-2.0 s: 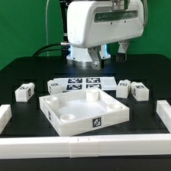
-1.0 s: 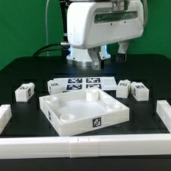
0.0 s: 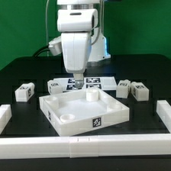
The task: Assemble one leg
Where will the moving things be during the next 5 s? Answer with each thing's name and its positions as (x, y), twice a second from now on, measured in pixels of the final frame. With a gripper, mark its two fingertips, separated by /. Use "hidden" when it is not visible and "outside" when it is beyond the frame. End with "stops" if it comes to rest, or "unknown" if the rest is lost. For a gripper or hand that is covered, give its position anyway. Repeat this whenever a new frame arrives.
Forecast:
white square tabletop: (84, 110) (84, 110) (84, 110) (80, 109) (76, 109) (76, 110) (81, 112) (109, 119) (128, 121) stops
gripper: (80, 86)/(83, 77) (74, 94)/(67, 85) (74, 100)/(68, 89) (72, 97)/(70, 93) (70, 96)/(70, 95) (80, 98)/(80, 97) (84, 99)/(84, 98) (106, 104)/(105, 103) (124, 107)/(124, 106) (124, 109)/(123, 104) (125, 113)/(121, 100)

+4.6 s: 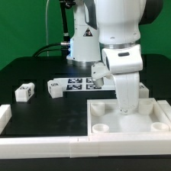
gripper: (125, 110)/(122, 103) (125, 113)/(121, 100) (122, 106)/(120, 94) (124, 92)/(123, 82) (117, 92)/(129, 83) (122, 88)/(146, 83) (129, 88)/(153, 83) (130, 86)/(154, 81) (133, 84)/(156, 78) (135, 89)/(158, 82) (135, 94)/(157, 88)

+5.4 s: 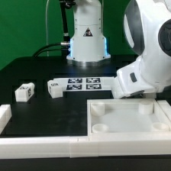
white table leg with tags: (145, 91) (145, 91) (146, 73) (149, 72) (142, 65) (142, 67) (145, 69) (142, 73) (145, 79) (153, 88) (160, 97)
gripper: (141, 92)/(151, 89) (141, 92)/(151, 89) (141, 74)/(151, 71) (143, 73)/(153, 70) (136, 66)/(147, 64) (133, 68)/(144, 66) (139, 68)/(151, 66) (135, 69)/(148, 67) (147, 75)/(160, 73) (156, 82)/(169, 79) (154, 94)/(167, 92)

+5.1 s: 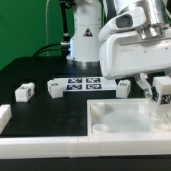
white table leg with tags: (161, 98) (167, 102) (167, 103) (165, 103) (163, 104) (161, 107) stops
gripper: (154, 96)/(167, 93) (165, 100)/outside (162, 99)/outside (159, 101)/outside (157, 101)/(169, 99) (155, 105)/(168, 103) (155, 106)/(168, 104) (147, 108)/outside (146, 108)/outside (148, 97)/outside (150, 97)/outside

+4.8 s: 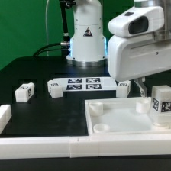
gripper: (150, 95)/outside (147, 100)/outside (154, 98)/(169, 94) (154, 98)/(169, 94) (156, 94)/outside (161, 93)/outside (150, 95)/outside (146, 102)/outside (152, 102)/outside (158, 101)/outside (156, 99)/outside

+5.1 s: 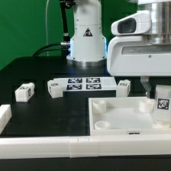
gripper: (156, 98)/outside (157, 97)/(169, 101) (152, 96)/outside (146, 100)/outside (150, 102)/outside (153, 101)/(169, 96) (156, 100)/(169, 97) (156, 99)/outside (158, 98)/outside (148, 98)/outside (149, 102)/outside

